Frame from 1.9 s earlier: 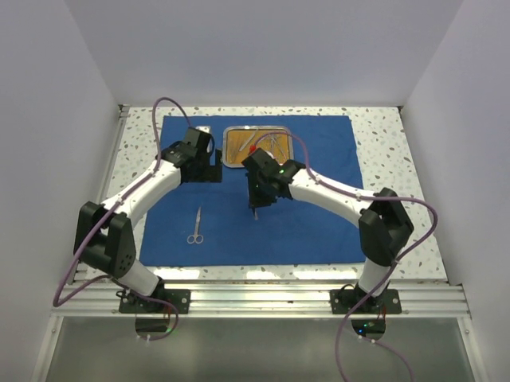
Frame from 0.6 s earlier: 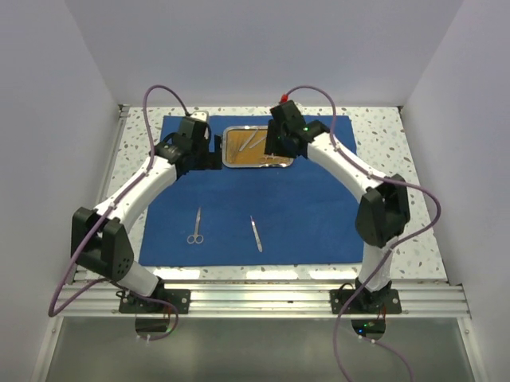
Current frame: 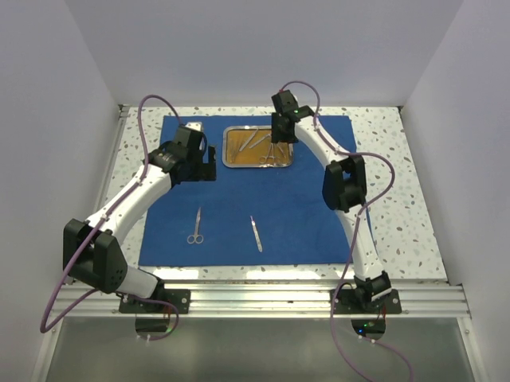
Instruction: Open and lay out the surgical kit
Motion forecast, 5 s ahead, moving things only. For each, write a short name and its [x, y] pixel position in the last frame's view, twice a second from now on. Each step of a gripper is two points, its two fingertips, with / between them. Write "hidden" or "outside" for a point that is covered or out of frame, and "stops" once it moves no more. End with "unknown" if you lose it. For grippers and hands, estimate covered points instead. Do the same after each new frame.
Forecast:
curved ring-handled forceps: [276, 143] [276, 143] [276, 143] [276, 143] [276, 143] [276, 143] [279, 140] [263, 145] [251, 161] [246, 179] [243, 183]
robot's left gripper: [182, 175]/[211, 175] [185, 176]/[213, 176] [184, 178]/[212, 179] [184, 181]/[212, 182] [184, 181]/[212, 182] [184, 181]/[211, 181] [183, 176]/[211, 176] [192, 151]/[220, 150] [200, 134]/[226, 146] [202, 149]/[221, 178] [220, 160]/[231, 192]
robot's right gripper: [278, 142]/[288, 142] [286, 144]/[296, 144] [283, 132]/[294, 132] [274, 139]/[285, 138] [276, 149]/[283, 149] [279, 149]/[279, 149] [282, 144]/[282, 144] [273, 137]/[273, 137] [252, 174]/[252, 174] [251, 183]/[251, 183] [250, 186]/[250, 186]

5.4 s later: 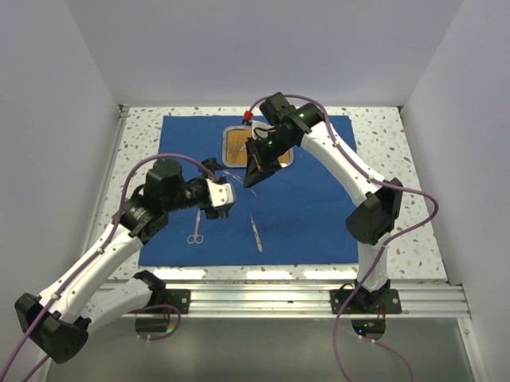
curved ring-handled forceps: [241, 181] hidden hidden hidden [220, 204] [205, 228] [204, 236] stops
robot's left gripper: [229, 169]/[236, 201] [233, 175]/[238, 202] [236, 192]/[236, 192] [238, 185]/[238, 185] [221, 215]/[221, 215] [205, 234]/[207, 234] [196, 229]/[208, 228] [194, 194]/[208, 193] [192, 198]/[205, 198] stops
robot's right gripper: [246, 186]/[246, 186] [237, 194]/[238, 194] [236, 192]/[236, 192] [232, 160]/[258, 164] [253, 163]/[279, 167] [260, 173]/[286, 176] [264, 174]/[291, 175] [260, 158]/[283, 159] [267, 146]/[280, 146] [265, 150]/[276, 150] [271, 149]/[272, 149]

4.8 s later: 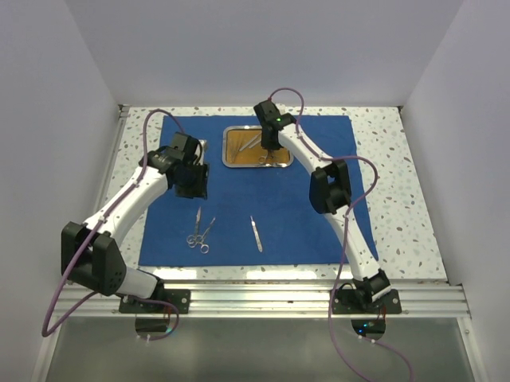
straight ring-handled forceps: [269, 154] [275, 149] [256, 166] [217, 201] [207, 222] [199, 241] stops
robot's left gripper: [194, 196]/[206, 197] [194, 196]/[206, 197] [193, 192]/[206, 193] [165, 165]/[190, 164] [147, 159]/[174, 154] [149, 160]/[176, 156] [155, 157]/[180, 154] [204, 125]/[225, 128] [252, 128]/[269, 134] [270, 132]/[287, 138] [265, 131]/[280, 135]
robot's right gripper: [270, 149]/[272, 149] [275, 148]/[276, 148] [286, 144]/[286, 144] [219, 197]/[219, 197] [208, 220]/[208, 220] [191, 235]/[205, 238] [209, 185]/[226, 188] [259, 151]/[275, 154] [295, 172]/[311, 175] [303, 183]/[319, 185] [301, 187]/[316, 189]

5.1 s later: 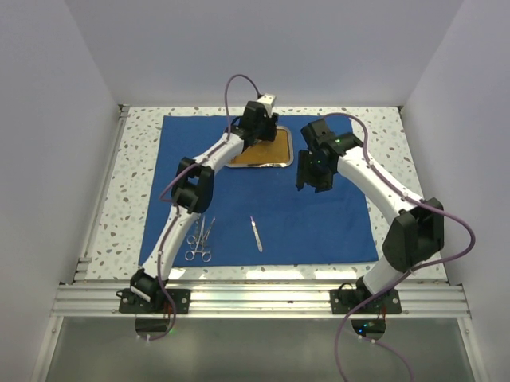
steel scalpel: hidden hidden [254, 142] [253, 142] [253, 142] hidden [257, 146] [260, 150] [264, 157] stops
robot's left gripper: [263, 131]/[275, 134] [259, 138]/[266, 142] [254, 140]/[255, 141] [255, 140]/[255, 140] [252, 143]/[257, 144] [249, 142]/[259, 146] [254, 146]/[257, 147] [255, 152]/[255, 152] [261, 160]/[265, 162] [257, 162]/[265, 166] [257, 161]/[259, 162]
robot's right gripper: [300, 189]/[315, 190] [296, 187]/[310, 190] [297, 192]/[311, 195] [297, 190]/[311, 193] [296, 190]/[310, 192] [296, 190]/[310, 192] [294, 189]/[307, 191] [292, 188]/[305, 191] [292, 188]/[305, 191] [292, 190]/[305, 193] [294, 193]/[306, 196]

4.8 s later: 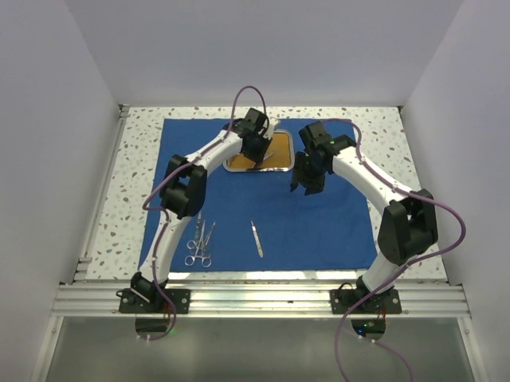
steel scalpel: [264, 160] [262, 157] [247, 147] [238, 155] hidden hidden [260, 243] stops
robot's left gripper: [257, 162]/[260, 164] [257, 160]/[258, 160] [245, 152]/[246, 153] [241, 158]/[242, 158] [243, 209]/[244, 209] [258, 246]/[259, 246] [255, 193]/[272, 191] [246, 140]/[259, 143] [245, 129]/[257, 134] [247, 138]/[257, 143] [247, 138]/[249, 138]
robot's right gripper: [292, 190]/[305, 193] [294, 193]/[306, 196] [293, 192]/[305, 195] [294, 188]/[307, 191] [303, 190]/[316, 193] [317, 211]/[330, 214] [318, 214]/[332, 217] [325, 210]/[340, 213] [326, 209]/[342, 213] [322, 209]/[337, 213] [321, 207]/[335, 211]

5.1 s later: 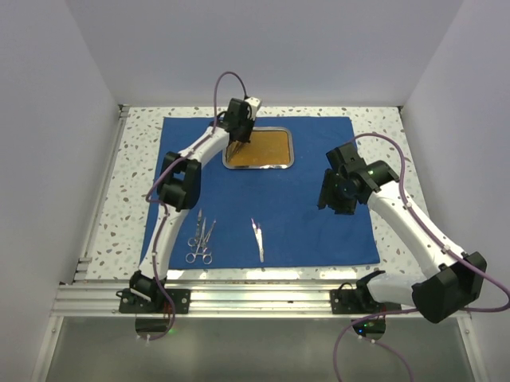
slim steel tweezers: [241, 143] [236, 143] [240, 140] [245, 146] [245, 146] [245, 146] [245, 142] [245, 137] [251, 140] stops
robot's left gripper: [246, 137]/[246, 137] [243, 137]/[243, 137] [243, 127]/[244, 127] [244, 131]/[253, 133] [243, 141]/[250, 143] [246, 139]/[249, 140] [248, 139]/[248, 139] [248, 132]/[248, 132] [248, 130]/[248, 130] [247, 140]/[258, 144] [247, 132]/[259, 137]

